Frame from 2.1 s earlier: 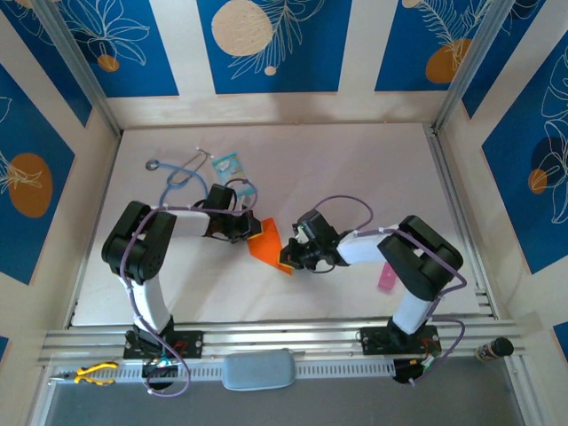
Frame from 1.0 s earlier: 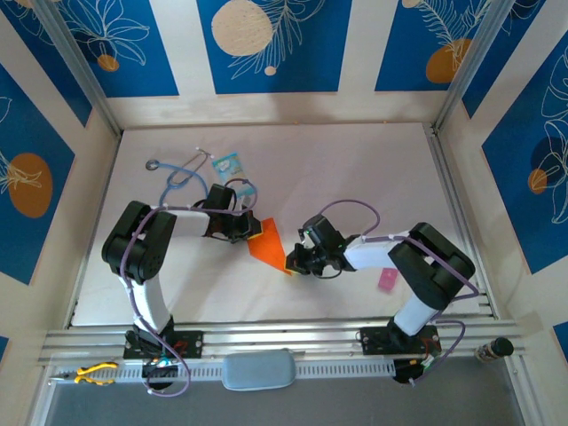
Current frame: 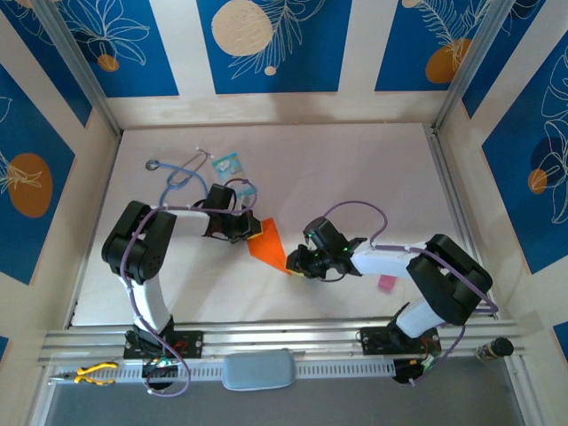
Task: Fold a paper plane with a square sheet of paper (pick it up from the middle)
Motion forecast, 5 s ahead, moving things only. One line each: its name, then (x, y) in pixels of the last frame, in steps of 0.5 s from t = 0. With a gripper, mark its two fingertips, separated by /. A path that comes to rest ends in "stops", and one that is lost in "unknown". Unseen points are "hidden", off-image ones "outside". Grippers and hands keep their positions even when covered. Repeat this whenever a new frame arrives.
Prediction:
robot's left gripper: (261, 232)/(261, 232) (261, 232)/(261, 232) (261, 232)/(261, 232) (261, 231)/(261, 231) (266, 224)/(267, 224) (268, 243)/(268, 243) (250, 226)/(251, 226) (245, 221)/(246, 220) (261, 224)/(262, 224) (260, 231)/(260, 231) (260, 231)/(260, 231)
robot's right gripper: (288, 267)/(293, 269) (291, 267)/(297, 270) (283, 260)/(283, 260) (280, 255)/(280, 255) (280, 257)/(280, 257) (280, 257)/(280, 257) (280, 257)/(280, 257) (280, 257)/(280, 257) (280, 257)/(280, 257) (277, 252)/(277, 252) (269, 253)/(269, 253)

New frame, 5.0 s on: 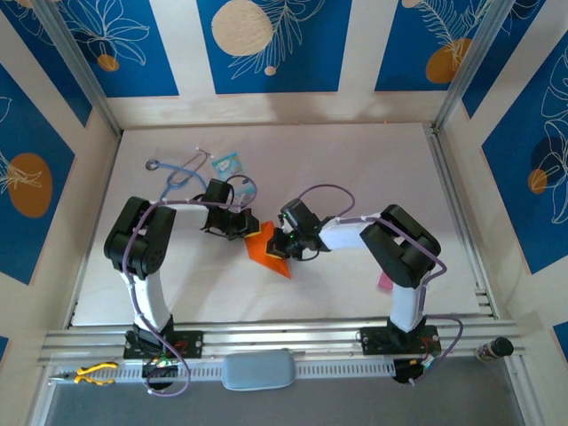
robot's right gripper: (269, 253)/(269, 253) (283, 271)/(283, 271) (291, 277)/(295, 279) (290, 275)/(296, 278) (290, 274)/(295, 277) (289, 268)/(293, 271) (288, 267)/(293, 270) (291, 271)/(296, 274) (286, 267)/(290, 270) (284, 264)/(288, 267) (283, 261)/(287, 264)

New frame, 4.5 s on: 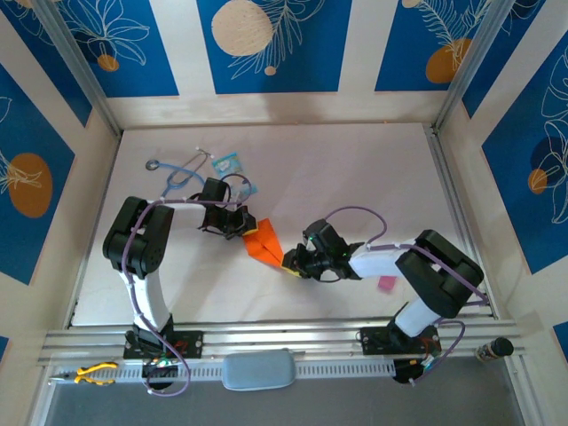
orange folded paper: (264, 243) (264, 243) (264, 243) (264, 242) (283, 233) hidden hidden hidden (285, 243) stops
robot's left gripper: (257, 229)/(257, 229) (257, 229)/(257, 229) (257, 229)/(257, 229) (257, 229)/(257, 229) (254, 214)/(260, 210) (240, 201)/(249, 198) (215, 199)/(226, 195) (210, 203)/(220, 198) (225, 205)/(231, 201) (240, 212)/(243, 209) (252, 217)/(254, 216)
robot's right gripper: (284, 264)/(288, 267) (283, 261)/(287, 264) (284, 263)/(288, 265) (286, 263)/(287, 263) (298, 257)/(298, 257) (327, 222)/(328, 222) (314, 239)/(315, 239) (283, 263)/(290, 255) (295, 246)/(298, 245) (287, 248)/(288, 248) (279, 257)/(281, 258)

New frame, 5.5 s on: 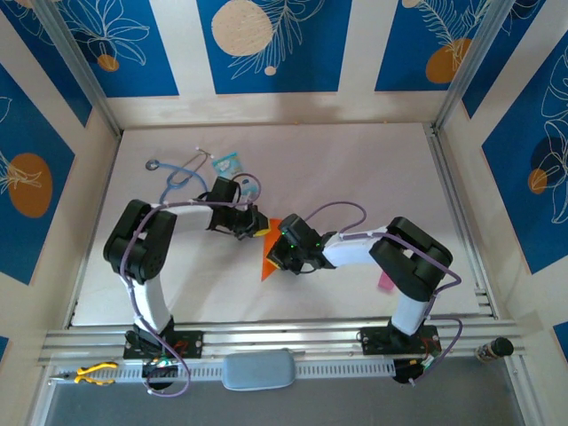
robot's left gripper: (270, 230)/(271, 230) (269, 237)/(270, 236) (269, 238)/(269, 237) (269, 238)/(269, 237) (269, 238)/(269, 237) (269, 238)/(269, 237) (269, 237)/(269, 237) (268, 238)/(269, 237) (268, 236)/(269, 236) (266, 231)/(269, 229) (274, 244)/(284, 248)
robot's right gripper: (271, 258)/(273, 260) (280, 250)/(286, 254) (298, 242)/(306, 248) (293, 242)/(299, 248) (290, 241)/(295, 246) (289, 238)/(295, 243) (288, 235)/(293, 240) (285, 234)/(290, 238) (285, 235)/(289, 238) (288, 236)/(289, 237) (295, 231)/(296, 232)

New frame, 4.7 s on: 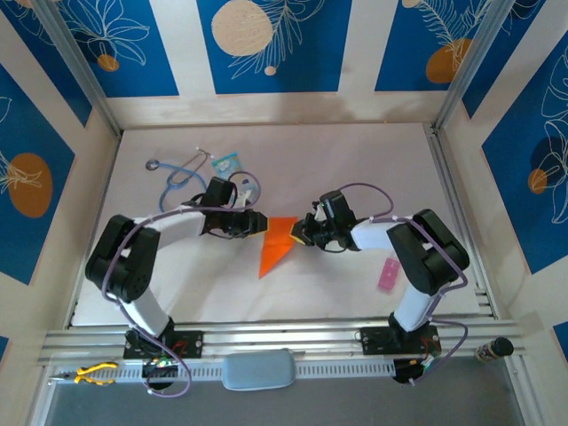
robot's left gripper: (264, 231)/(270, 229) (276, 252)/(287, 259) (270, 255)/(280, 266) (269, 254)/(275, 261) (268, 255)/(274, 260) (268, 254)/(273, 259) (268, 254)/(271, 257) (267, 253)/(271, 258) (267, 255)/(270, 257) (270, 257)/(270, 258) (276, 258)/(277, 258)
robot's right gripper: (292, 233)/(293, 234) (295, 233)/(296, 234) (295, 233)/(296, 234) (294, 231)/(295, 232) (295, 231)/(296, 232) (295, 231)/(296, 232) (295, 231)/(295, 232) (295, 231)/(295, 232) (295, 231)/(296, 231) (295, 231)/(299, 234) (307, 223)/(318, 233)

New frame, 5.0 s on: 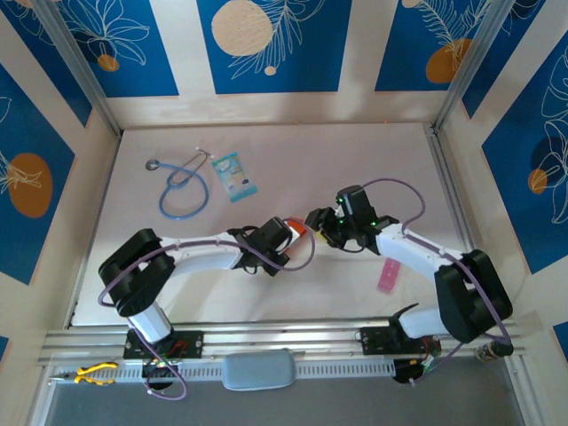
orange folded paper: (288, 240) (290, 241) (295, 241) (302, 240) stops
robot's left gripper: (276, 257)/(277, 258) (282, 259)/(283, 259) (286, 261)/(286, 261) (295, 257)/(295, 257) stops
robot's right gripper: (308, 223)/(318, 233) (315, 234)/(325, 243) (309, 237)/(318, 245) (306, 243)/(310, 246) (309, 242)/(312, 244) (309, 241)/(311, 242) (307, 239)/(309, 241) (303, 234)/(304, 235) stops

